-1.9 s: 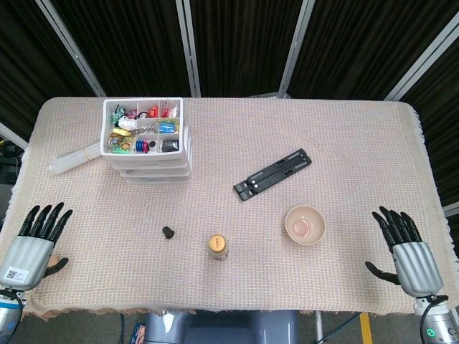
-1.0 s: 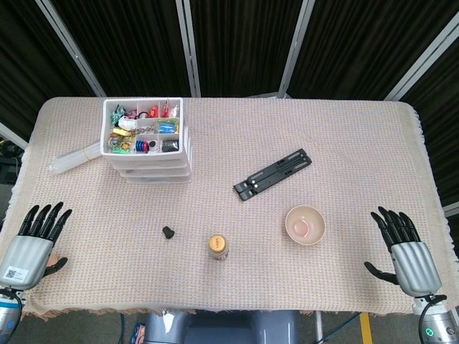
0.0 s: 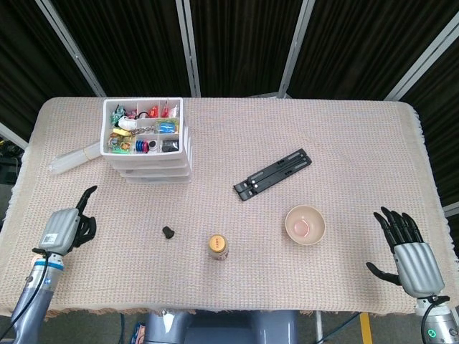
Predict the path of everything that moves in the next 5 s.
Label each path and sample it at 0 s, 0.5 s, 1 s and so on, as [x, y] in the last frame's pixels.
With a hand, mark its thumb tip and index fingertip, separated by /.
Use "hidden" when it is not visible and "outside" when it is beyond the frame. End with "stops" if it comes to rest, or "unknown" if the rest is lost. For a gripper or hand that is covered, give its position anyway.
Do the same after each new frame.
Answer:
clear plastic drawer: [153, 158] [153, 158] [153, 158] [153, 158] [153, 157] [155, 159] [156, 163] stops
left robot hand: [93, 219]/[96, 187] [134, 209]/[137, 183] [153, 201]/[154, 178] [157, 196]/[158, 174] [162, 193]/[164, 173] [165, 192]/[169, 174] [162, 200]/[168, 182] [155, 209]/[164, 192] [143, 206]/[155, 185] [135, 196]/[145, 175] [134, 196]/[143, 176]

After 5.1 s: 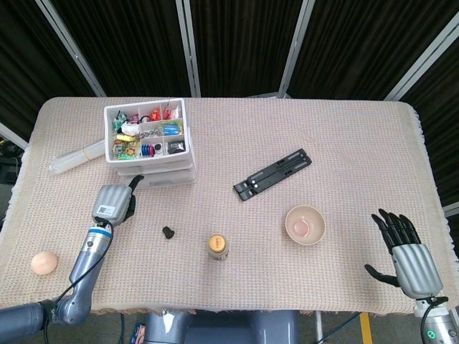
clear plastic drawer: [156, 166] [156, 180] [157, 191] stops
left robot hand: [134, 196]/[143, 177] [133, 196]/[139, 190] [133, 206]/[139, 205] [137, 220]/[147, 185] [151, 245]/[171, 219] [170, 239]/[181, 233] [172, 235]/[183, 230] [173, 235]/[182, 231] [173, 234]/[181, 230] [176, 230]/[184, 228] [170, 198]/[179, 195]

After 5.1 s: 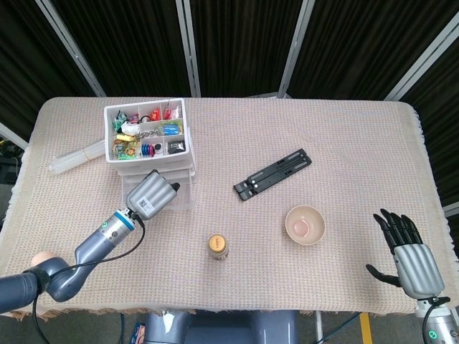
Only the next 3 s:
clear plastic drawer: [157, 191] [157, 191] [157, 191] [157, 191] [157, 188] [155, 172] [155, 162]
small black rubber cap: hidden hidden [159, 190] [158, 191] [156, 190] [156, 175] hidden
left robot hand: [169, 191]/[177, 187] [161, 192]/[177, 172] [151, 189]/[162, 195] [155, 216]/[163, 224] [156, 207]/[164, 214] [144, 189]/[152, 196] [136, 177]/[144, 182]

